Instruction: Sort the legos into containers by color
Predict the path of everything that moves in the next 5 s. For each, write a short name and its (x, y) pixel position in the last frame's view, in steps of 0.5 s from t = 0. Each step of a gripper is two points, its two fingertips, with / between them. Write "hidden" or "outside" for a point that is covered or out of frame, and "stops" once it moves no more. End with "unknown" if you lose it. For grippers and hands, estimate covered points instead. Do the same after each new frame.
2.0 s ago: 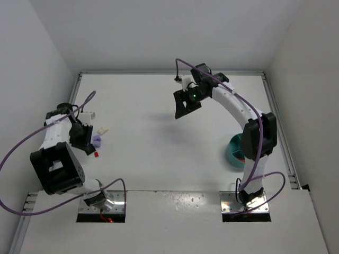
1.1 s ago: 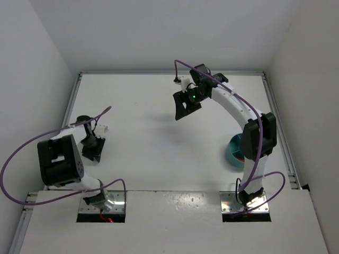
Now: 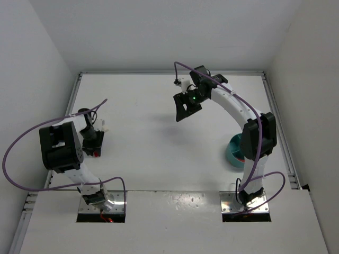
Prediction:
small red lego: (96, 155) (96, 155) (96, 155) (96, 155) (101, 148) (113, 132) hidden (219, 138) (236, 148) (239, 150) (241, 153)
robot's left gripper: (93, 154)/(100, 155) (95, 151)/(100, 152) (94, 151)/(100, 152) (93, 153)/(99, 154) (97, 154)/(100, 154) (136, 124)/(137, 126) (198, 130)/(200, 132) (221, 135)/(223, 136) (238, 145)/(240, 146) (240, 147)/(242, 148) (242, 149)/(244, 151)
robot's right gripper: (177, 120)/(186, 116) (177, 121)/(186, 117) (178, 122)/(186, 117) (178, 121)/(187, 117) (179, 121)/(187, 117) (209, 105)/(222, 101) (248, 102)/(268, 103) (257, 102)/(276, 106) (254, 101)/(272, 106) (252, 100)/(270, 105) (251, 100)/(269, 105)

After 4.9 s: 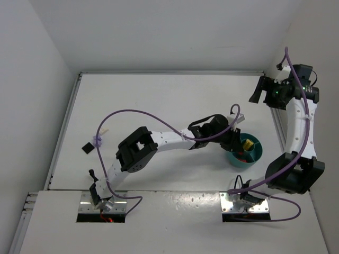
purple lego: (97, 143) (97, 143) (97, 143) hidden (97, 143) (97, 143) hidden hidden (97, 143) hidden (129, 123)
robot's left gripper: (242, 149)/(244, 150) (242, 149)/(245, 151) (237, 148)/(241, 151) (169, 110)/(180, 115) (87, 118)/(104, 121) (85, 144)/(96, 146) (91, 146)/(102, 147) (98, 145)/(104, 145) (97, 144)/(105, 145) (104, 141)/(110, 142) (126, 124)/(129, 124)
robot's right gripper: (251, 100)/(269, 105) (250, 100)/(268, 105) (249, 99)/(267, 103) (222, 94)/(238, 94) (183, 109)/(196, 103) (173, 114)/(186, 107) (170, 118)/(182, 110) (170, 120)/(183, 112) (171, 121)/(183, 113) (175, 131)/(187, 122) (180, 139)/(186, 122)

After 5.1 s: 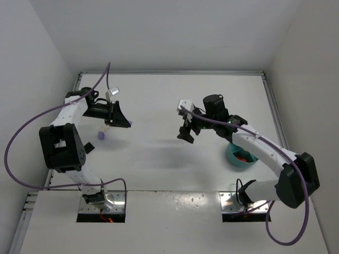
purple lego: (129, 123) (134, 128) (136, 131) (137, 133) (143, 131) (159, 128) (168, 134) (172, 132) (177, 129) (180, 127) (180, 127)
robot's left gripper: (129, 126)/(131, 125) (135, 132)/(136, 131) (137, 135)/(138, 134) (139, 137)/(139, 136) (132, 133)/(134, 132) (92, 127)/(99, 128) (95, 130)/(102, 132) (97, 133)/(104, 134) (99, 134)/(105, 135) (100, 137)/(106, 137) (101, 136)/(110, 136)
robot's right gripper: (177, 136)/(182, 119) (147, 138)/(148, 122) (138, 140)/(139, 126) (135, 138)/(136, 126) (136, 136)/(136, 132) (158, 131)/(159, 128) (169, 138)/(170, 134) (173, 135)/(174, 132) (178, 132)/(179, 129) stops

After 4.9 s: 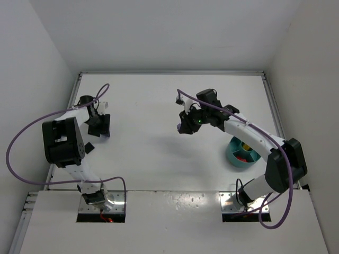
purple lego: (180, 127) (189, 125) (224, 115) (263, 136) (269, 154) (264, 155) hidden (254, 155) (254, 155) hidden hidden
purple lego: (104, 135) (109, 133) (127, 126) (153, 128) (163, 129) (163, 129) (164, 129) (163, 127) (167, 130) (168, 133) (166, 130)
robot's left gripper: (100, 136)/(110, 136) (104, 136)/(108, 136) (119, 128)/(122, 130) (149, 128)/(152, 131) (160, 130)/(161, 132) (160, 130)/(162, 133) (160, 130)/(162, 132) (160, 127)/(162, 129) (166, 132)/(166, 133) (167, 134)/(166, 136) (164, 131)/(163, 133)
robot's right gripper: (180, 130)/(182, 128) (182, 130)/(184, 128) (220, 119)/(223, 117) (261, 134)/(265, 132) (266, 155)/(269, 153) (261, 156)/(264, 155) (257, 154)/(264, 151) (256, 124)/(263, 120) (209, 122)/(211, 116) (177, 124)/(177, 123) (167, 124)/(168, 124)

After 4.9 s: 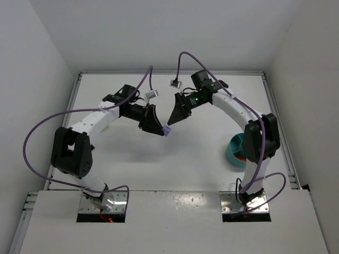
purple lego: (166, 131) (163, 128) (162, 128) (186, 116) (248, 131) (261, 152) (259, 155) (258, 153) (256, 153) stops
robot's left gripper: (165, 132)/(164, 134) (162, 129)/(161, 130) (162, 130)/(161, 131) (161, 129)/(160, 132) (144, 115)/(155, 120) (133, 108)/(147, 114) (123, 107)/(138, 111) (118, 107)/(134, 111) (101, 115)/(117, 117) (83, 131)/(96, 134) (93, 128)/(103, 133)
robot's right gripper: (168, 124)/(168, 123) (165, 128)/(166, 127) (162, 129)/(163, 128) (174, 122)/(175, 121) (259, 119)/(263, 118) (260, 158)/(263, 157) (255, 153)/(259, 154) (258, 152)/(262, 152) (257, 145)/(265, 146) (250, 129)/(262, 129) (246, 132)/(258, 131)

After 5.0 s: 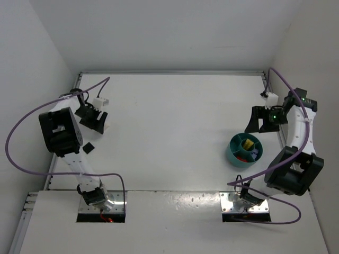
cream flat lego: (103, 128) hidden hidden (163, 121) (174, 126) (176, 127) (181, 125) (233, 115) (251, 130) (252, 137) hidden
robot's left gripper: (94, 128)/(103, 133) (100, 125)/(107, 129) (110, 122)/(113, 125) (159, 119)/(161, 124) (173, 123)/(175, 128) (174, 125)/(175, 131) (171, 117)/(176, 134) (150, 114)/(157, 128) (149, 120)/(154, 132) stops
robot's right gripper: (245, 132)/(258, 131) (244, 131)/(256, 131) (220, 121)/(227, 123) (187, 120)/(190, 125) (175, 124)/(177, 129) (172, 126)/(173, 128) (178, 126)/(179, 127) (234, 115)/(235, 114) (255, 133)/(256, 131) (256, 137)/(256, 135) (253, 141)/(254, 138)

